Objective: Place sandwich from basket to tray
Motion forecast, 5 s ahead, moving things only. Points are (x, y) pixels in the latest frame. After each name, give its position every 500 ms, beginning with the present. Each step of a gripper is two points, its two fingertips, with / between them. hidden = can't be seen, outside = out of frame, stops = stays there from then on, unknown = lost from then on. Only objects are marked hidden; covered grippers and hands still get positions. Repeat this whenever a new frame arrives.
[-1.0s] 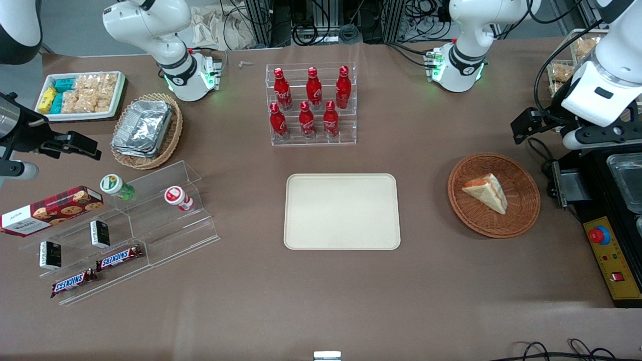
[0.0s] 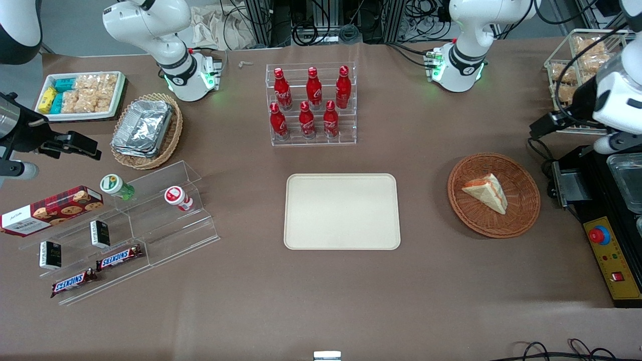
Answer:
triangular sandwich: (488, 192) (488, 192) (488, 192) (488, 192) (488, 192) (488, 192) (488, 192) (490, 190) (504, 183) (492, 170) (444, 177)
gripper: (534, 137)/(571, 124) (539, 151)/(565, 128) (515, 170)/(533, 146) (499, 182)/(514, 158) (498, 190)/(511, 167) (489, 192)/(503, 169) (487, 194)/(500, 172) (486, 195)/(495, 179) (501, 188)/(506, 179) (490, 170)/(495, 166) (439, 169)/(445, 167)

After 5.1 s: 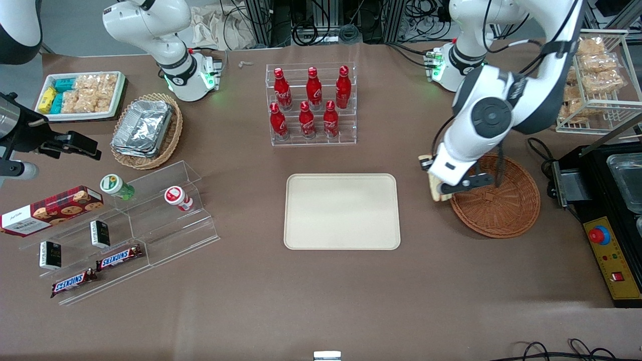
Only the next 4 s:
triangular sandwich: (439, 178) (405, 195) (392, 207) (387, 211) stops
gripper: (434, 170)/(441, 168) (401, 186)/(407, 186) (390, 201)/(396, 201) (387, 205)/(392, 205) (375, 205)/(398, 206) (393, 199)/(426, 197) (422, 178)/(458, 177) (494, 165)/(533, 162) (508, 153)/(547, 149)

